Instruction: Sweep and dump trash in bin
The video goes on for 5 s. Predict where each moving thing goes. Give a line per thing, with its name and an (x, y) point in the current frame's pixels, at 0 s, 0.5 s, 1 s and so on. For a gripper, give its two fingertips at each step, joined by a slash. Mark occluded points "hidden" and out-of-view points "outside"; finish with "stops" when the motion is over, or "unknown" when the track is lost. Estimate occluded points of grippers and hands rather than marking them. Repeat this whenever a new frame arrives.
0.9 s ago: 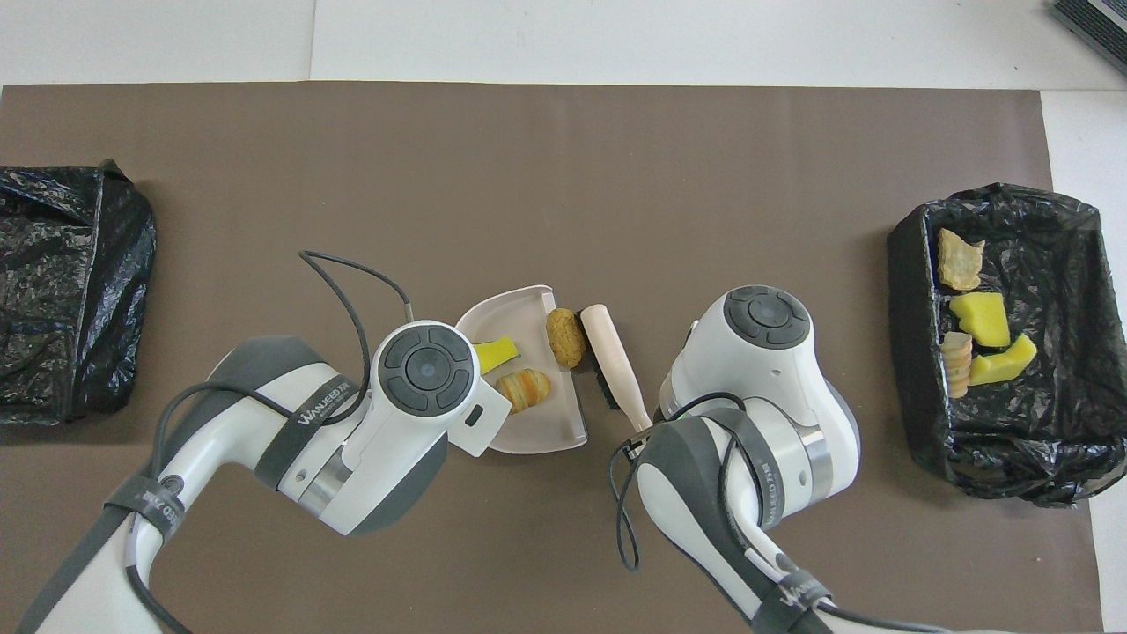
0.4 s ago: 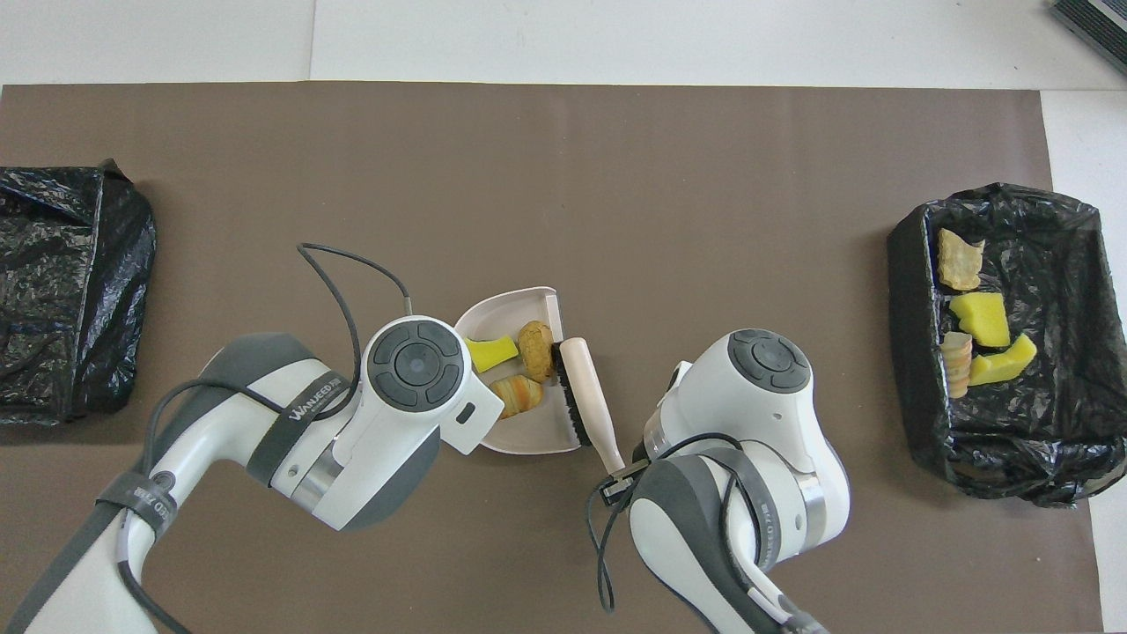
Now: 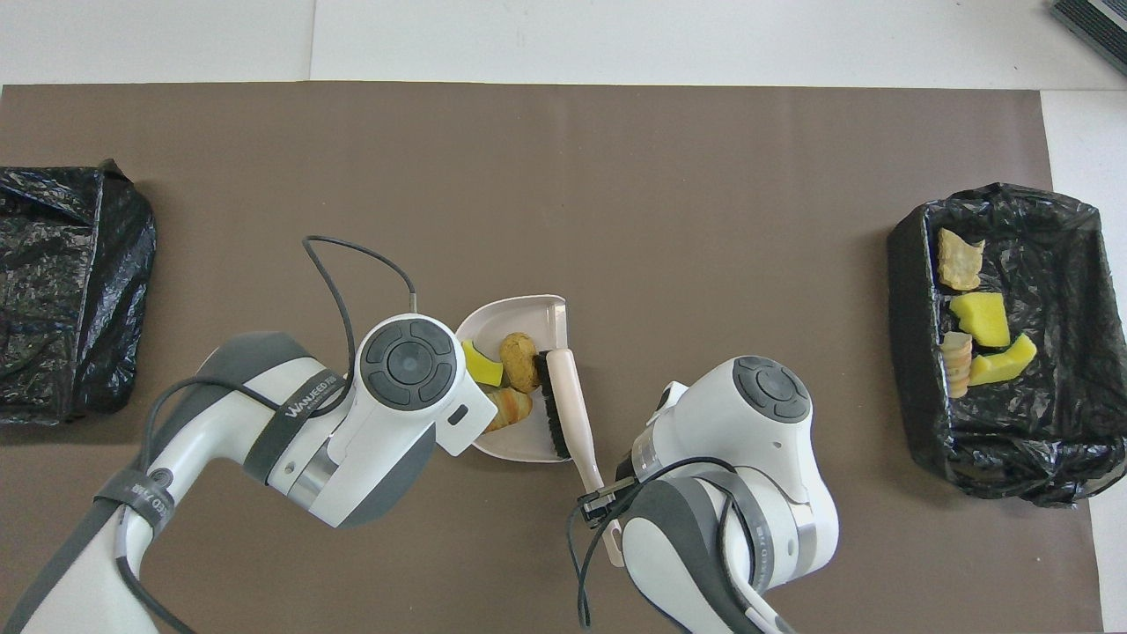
beige dustpan: (498, 380) (486, 375) (447, 350) (317, 296) (148, 265) (27, 269) (5, 272) (5, 245) hidden hidden hidden
beige hand brush: (583, 453) (581, 449) (617, 452) (597, 487) (578, 515) (565, 519) (562, 509) stops
brown oval nugget: (519, 359) (514, 356) (477, 332) (353, 277) (175, 246) (62, 241) hidden (3, 287) (36, 266) stops
striped croissant piece: (504, 409) (486, 403) (450, 378) (330, 330) (157, 306) (46, 306) hidden hidden (5, 329) stops
yellow sponge piece: (479, 363) (467, 356) (426, 332) (300, 283) (124, 260) (12, 261) hidden hidden hidden hidden (2, 282)
robot's left gripper: (418, 391)/(418, 368) (404, 376)/(406, 353) (364, 352)/(366, 330) (254, 305)/(253, 281) (34, 287)/(29, 261) outside outside outside outside outside outside
robot's right gripper: (609, 513)/(594, 519) (605, 510)/(589, 516) (641, 515)/(623, 519) (623, 557)/(603, 556) (586, 587)/(566, 589) (580, 577)/(561, 579) (580, 569)/(561, 571) (577, 565)/(558, 566) (594, 548)/(542, 552) (687, 425)/(619, 421) (825, 348)/(756, 330)

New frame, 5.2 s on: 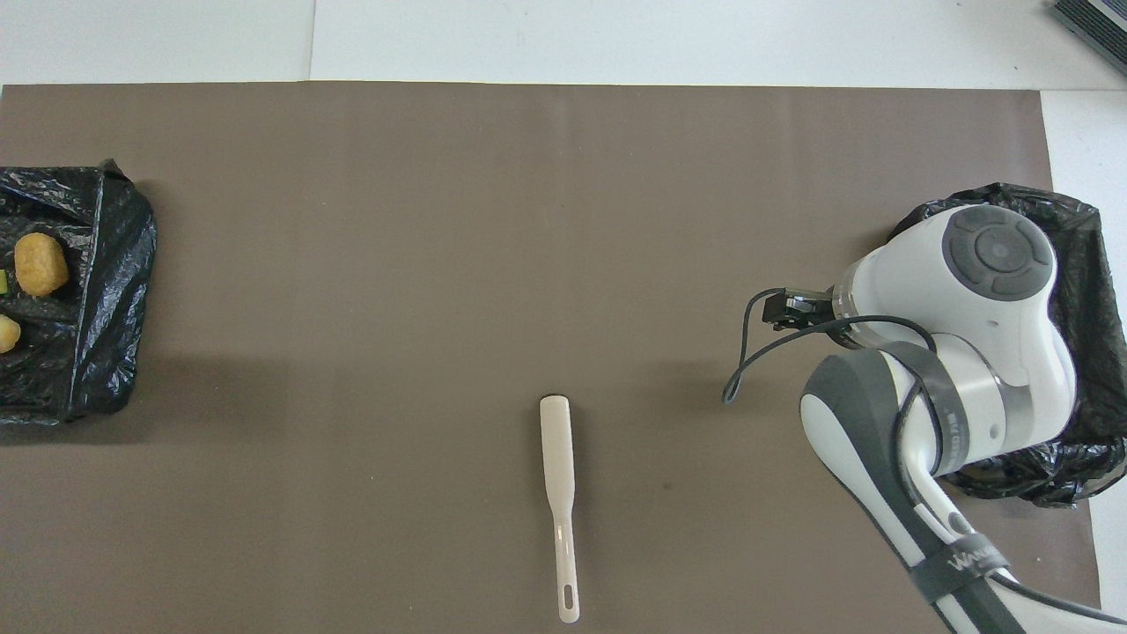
beige dustpan: hidden hidden (137, 252) (304, 260) (434, 270) (511, 273) (543, 267) (565, 272) stops
robot's left gripper: outside outside outside (215, 299)/(206, 275) (356, 330)/(338, 312) (479, 352)/(457, 341) (550, 322)/(527, 320) (574, 327)/(552, 325) (567, 306)/(502, 299) (414, 299)/(342, 292) (274, 310)/(190, 302)
robot's right gripper: (853, 335)/(781, 320) (924, 334)/(842, 318) (1050, 327)/(950, 310) outside/(1100, 333) outside/(1070, 346) outside/(1061, 334) stops

